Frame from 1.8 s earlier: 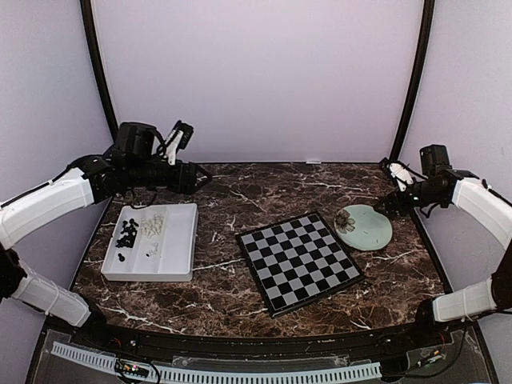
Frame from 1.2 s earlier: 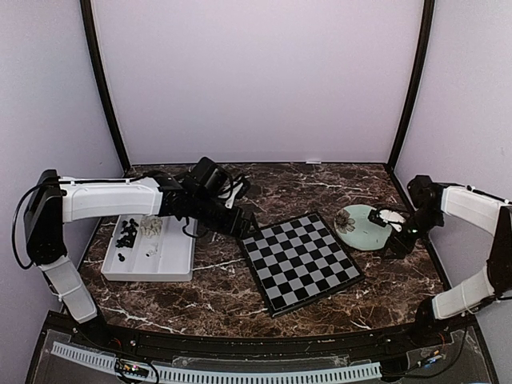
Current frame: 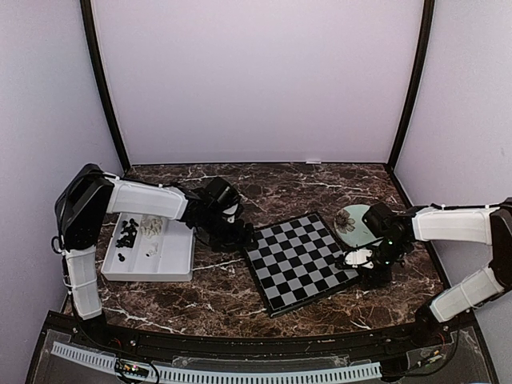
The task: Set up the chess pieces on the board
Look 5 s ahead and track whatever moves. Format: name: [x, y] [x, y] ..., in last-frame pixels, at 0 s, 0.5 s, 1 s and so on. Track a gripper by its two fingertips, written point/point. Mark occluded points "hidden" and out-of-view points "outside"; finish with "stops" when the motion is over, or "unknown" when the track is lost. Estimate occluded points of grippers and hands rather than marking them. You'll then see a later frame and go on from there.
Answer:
white tray of chess pieces: [151, 242] [151, 242] [151, 242] [151, 242] [152, 242] [154, 242] [170, 233] [187, 227] [197, 231] [201, 232] [201, 232]
tall white chess piece: [146, 222] [146, 222] [146, 222] [146, 222] [147, 222] [149, 221] [170, 212] [186, 209] [192, 212] stops
white chess piece: [156, 218] [156, 218] [156, 218] [156, 218] [156, 218] [158, 218] [177, 211] [192, 208] [198, 210] stops
white chess piece: [154, 247] [154, 247] [154, 247] [154, 247] [156, 247] [158, 245] [171, 229] [187, 224] [198, 230] [203, 234] [203, 234]
robot's left gripper: [234, 250]/[257, 246] [247, 236]/[268, 231] [235, 220]/[257, 221] [187, 234]/[211, 237] [190, 247]/[196, 248] [192, 250]/[199, 251] [210, 240]/[211, 240] [227, 232]/[228, 232] [242, 241]/[249, 239] [236, 210]/[251, 208] [191, 188]/[200, 188]
robot's right gripper: [364, 289]/[363, 272] [361, 289]/[361, 273] [364, 288]/[366, 269] [360, 277]/[363, 258] [357, 275]/[359, 257] [356, 275]/[359, 257] [356, 274]/[358, 256] [356, 274]/[358, 256] [355, 275]/[358, 257] [354, 271]/[357, 254] [357, 236]/[364, 226]

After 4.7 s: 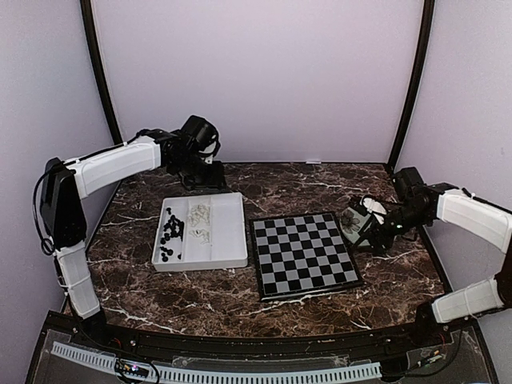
tall white chess piece: [193, 212] [193, 212] [193, 212] [193, 212] [193, 212] [200, 209] [252, 213] [296, 256] [308, 272] [314, 275] [316, 278]
robot's left gripper: [212, 187]/[225, 187] [189, 196]/[198, 197] [189, 205]/[198, 205] [189, 207]/[196, 206] [191, 210]/[196, 210] [191, 202]/[194, 202] [251, 206]/[255, 207] [295, 252]/[297, 255] [308, 267]/[310, 270] [319, 268]/[321, 271] [316, 273]/[318, 275]
robot's right gripper: [354, 247]/[361, 234] [357, 237]/[364, 228] [356, 236]/[364, 227] [356, 237]/[364, 228] [356, 237]/[364, 228] [356, 237]/[364, 228] [359, 233]/[367, 225] [364, 228]/[373, 221] stops

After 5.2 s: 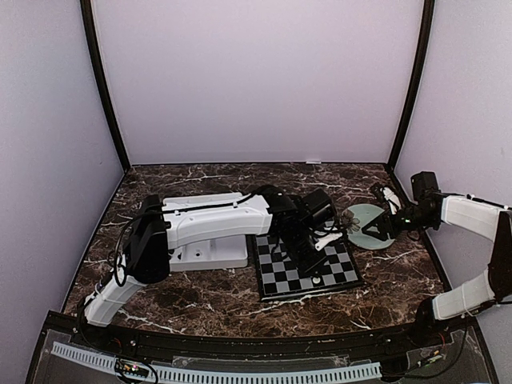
robot's left gripper: [317, 274]/[319, 276] [317, 275]/[319, 278] [314, 274]/[320, 281] [312, 272]/[321, 283] [309, 278]/[314, 286] [312, 278]/[316, 284] [310, 280]/[314, 287] [313, 280]/[316, 286] [301, 277]/[306, 288] [237, 192]/[247, 197] [201, 196]/[211, 197]

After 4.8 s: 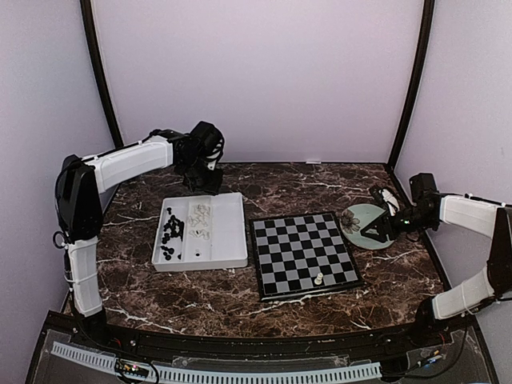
white chess piece: [200, 210] [200, 210] [200, 210] [200, 210] [200, 208] [232, 205] [280, 249] [296, 282] stops
robot's left gripper: [208, 191]/[217, 193] [194, 197]/[202, 197] [198, 203]/[204, 203] [199, 203]/[204, 203] [199, 203]/[202, 203] [214, 193]/[217, 194] [290, 246]/[292, 247] [297, 276]/[299, 278] [297, 277]/[298, 279] [297, 277]/[299, 280] [300, 267]/[308, 276]

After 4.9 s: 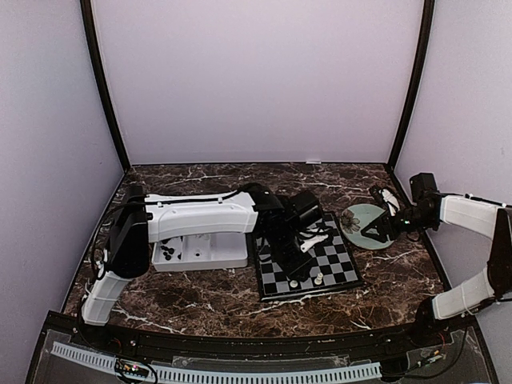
white chess piece: [203, 234] [203, 234] [203, 234] [203, 234] [203, 234] [203, 234] [208, 239] [245, 261] [277, 282] [272, 284] [270, 287]
robot's left gripper: [298, 272]/[305, 280] [261, 200]/[269, 204] [200, 221]/[210, 224] [203, 222]/[210, 224] [201, 226]/[208, 228] [202, 231]/[208, 233] [199, 230]/[202, 231] [253, 223]/[256, 225] [277, 276]/[279, 279] [272, 281]/[275, 284] [269, 283]/[273, 287]

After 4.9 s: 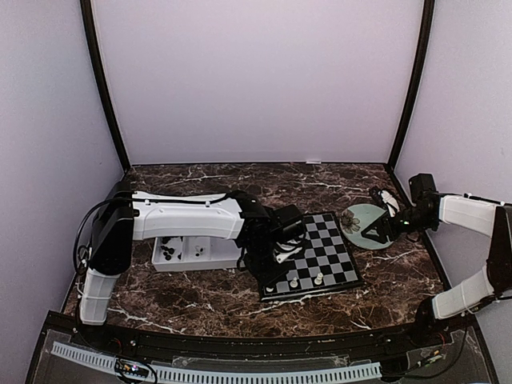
robot's left gripper: [270, 283]/[272, 286] [266, 280]/[274, 288] [223, 195]/[235, 199] [191, 209]/[200, 211] [186, 212]/[196, 212] [186, 216]/[194, 216] [192, 212]/[199, 213] [192, 215]/[201, 216] [190, 220]/[199, 221] [190, 212]/[199, 214] [189, 210]/[198, 212]

